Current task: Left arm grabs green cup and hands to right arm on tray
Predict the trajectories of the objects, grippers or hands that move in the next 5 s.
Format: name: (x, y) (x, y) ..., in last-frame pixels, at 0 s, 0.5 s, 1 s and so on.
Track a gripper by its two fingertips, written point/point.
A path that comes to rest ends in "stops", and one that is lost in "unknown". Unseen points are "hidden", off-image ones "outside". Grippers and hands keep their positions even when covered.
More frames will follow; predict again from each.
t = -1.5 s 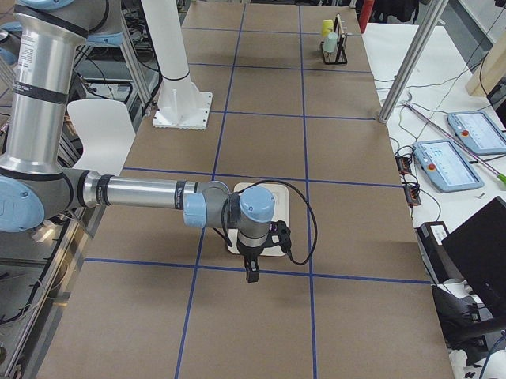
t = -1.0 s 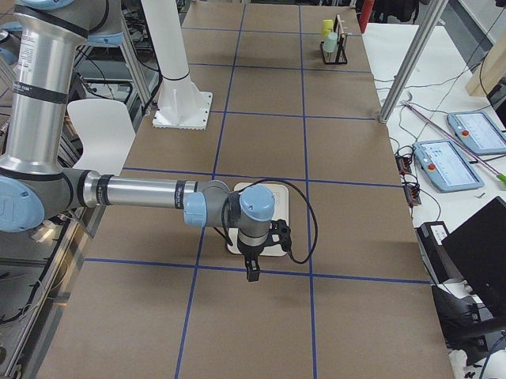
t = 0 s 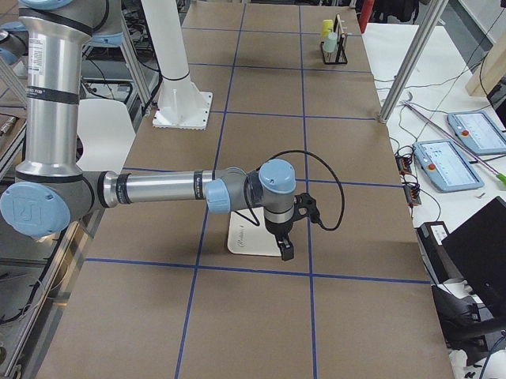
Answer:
pale green cup: (330, 43) (330, 43) (330, 43) (330, 43) (330, 43) (330, 43) (330, 43) (330, 43) (329, 32) (327, 20) (325, 16)
robot's left gripper: outside outside (331, 5)/(325, 13) (330, 21)/(327, 28) (333, 30)/(331, 39) (334, 35)/(332, 45) (334, 37)/(332, 47) (334, 38)/(332, 45) (337, 31)/(335, 38) (331, 16)/(329, 24) (328, 10)/(326, 18)
robot's right gripper: (274, 233)/(284, 258) (302, 202)/(315, 224) (309, 187)/(322, 208) (309, 186)/(321, 207) (309, 185)/(321, 206) (308, 184)/(321, 205) (308, 184)/(320, 205) (307, 182)/(320, 203) (307, 181)/(319, 202) (307, 180)/(320, 201) (307, 159)/(317, 180)

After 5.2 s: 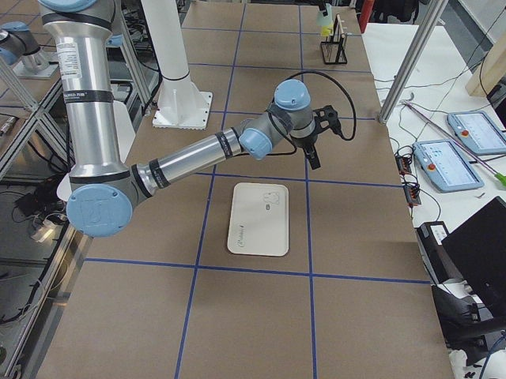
pale green cup: (325, 15) (322, 18) (307, 15) (290, 12) (279, 13) (270, 13) (265, 14) (263, 14) stops
robot's left gripper: (327, 11)/(326, 17) (322, 17)/(323, 19) (307, 19)/(308, 17) (293, 15)/(294, 6) (281, 18)/(282, 7) (272, 17)/(273, 6) (267, 19)/(267, 7) (264, 20)/(265, 8) (263, 21)/(264, 9) (263, 21)/(264, 9) (263, 21)/(263, 5)
robot's right gripper: (306, 139)/(315, 160) (303, 106)/(309, 129) (294, 79)/(299, 103) (274, 45)/(281, 67) (259, 16)/(266, 37) (257, 8)/(264, 28) (257, 6)/(264, 26) (257, 3)/(264, 23) (258, 3)/(264, 21) (259, 7)/(262, 17) (260, 9)/(261, 13)

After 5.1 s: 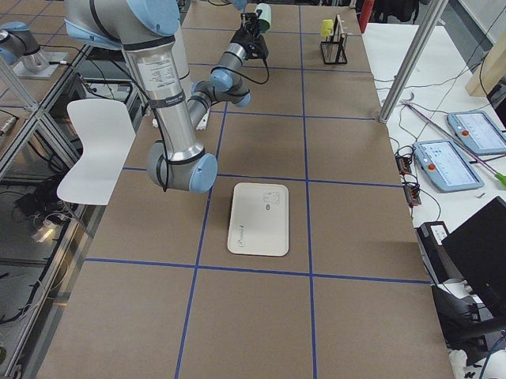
pale green cup: (263, 17) (263, 19) (276, 39) (291, 60) (294, 85) (291, 110) (288, 134) (284, 154) (280, 173) (278, 189) (271, 202)
robot's left gripper: (262, 20)/(263, 2) (262, 19)/(262, 0) (265, 21)/(265, 4) (271, 32)/(271, 17) (281, 46)/(280, 39) (295, 42)/(294, 46) (301, 17)/(296, 26) outside/(289, 8) outside/(283, 0) stops
robot's right gripper: (260, 11)/(261, 13) (261, 12)/(261, 13) (270, 22)/(271, 23) (291, 49)/(291, 50) (304, 76)/(304, 76) (299, 104)/(299, 105) (287, 128)/(287, 129) (280, 150)/(281, 151) (279, 169)/(279, 170) (276, 184)/(276, 185) (271, 196)/(271, 197)

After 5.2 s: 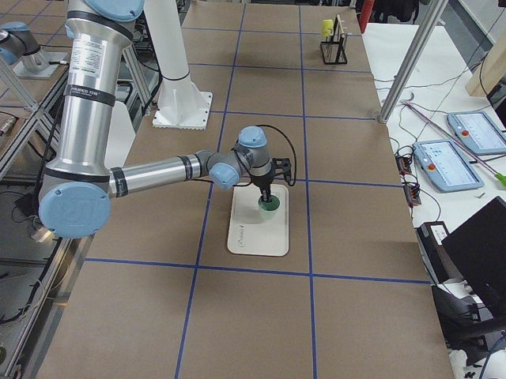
robot's right gripper: (269, 201)/(269, 201) (268, 200)/(268, 205) (270, 182)/(272, 200) (279, 190)/(285, 211) (271, 220)/(280, 244) (254, 244)/(260, 272) (249, 249)/(254, 278) stops

